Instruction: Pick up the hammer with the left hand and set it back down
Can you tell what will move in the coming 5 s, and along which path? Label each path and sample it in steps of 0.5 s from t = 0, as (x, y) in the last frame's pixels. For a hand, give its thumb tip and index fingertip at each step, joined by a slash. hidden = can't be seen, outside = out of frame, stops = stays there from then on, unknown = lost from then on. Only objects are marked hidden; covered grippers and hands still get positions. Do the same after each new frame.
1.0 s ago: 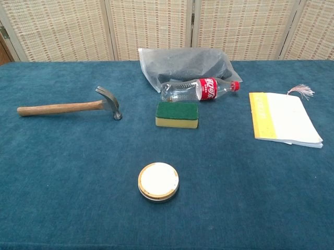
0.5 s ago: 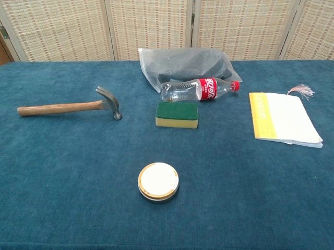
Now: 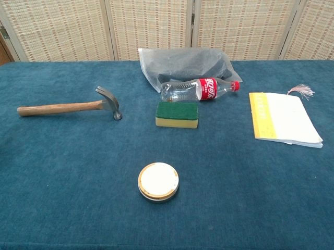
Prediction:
wooden-handled claw hammer: (75, 107) (75, 107) (75, 107) (75, 107) (74, 106) (77, 102) (92, 82) (120, 76) (135, 84) (128, 88) (126, 92)
left robot hand: outside (41, 108)/(59, 70) (66, 114)/(80, 88) (74, 115)/(85, 100) (79, 112)/(85, 100) (86, 104)/(90, 95) (101, 85)/(107, 83) (128, 79)/(135, 79) (145, 89)/(152, 86) (142, 95)/(149, 90) (141, 99)/(147, 95)

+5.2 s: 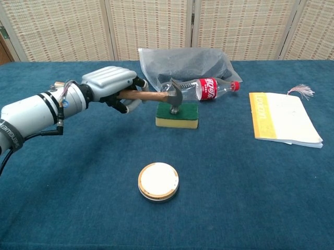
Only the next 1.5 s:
wooden-handled claw hammer: (125, 94) (105, 87) (90, 112) (90, 131)
left robot hand: (141, 101)/(146, 97) (118, 93)/(122, 94) (101, 111)/(115, 91) (76, 108)/(90, 64)

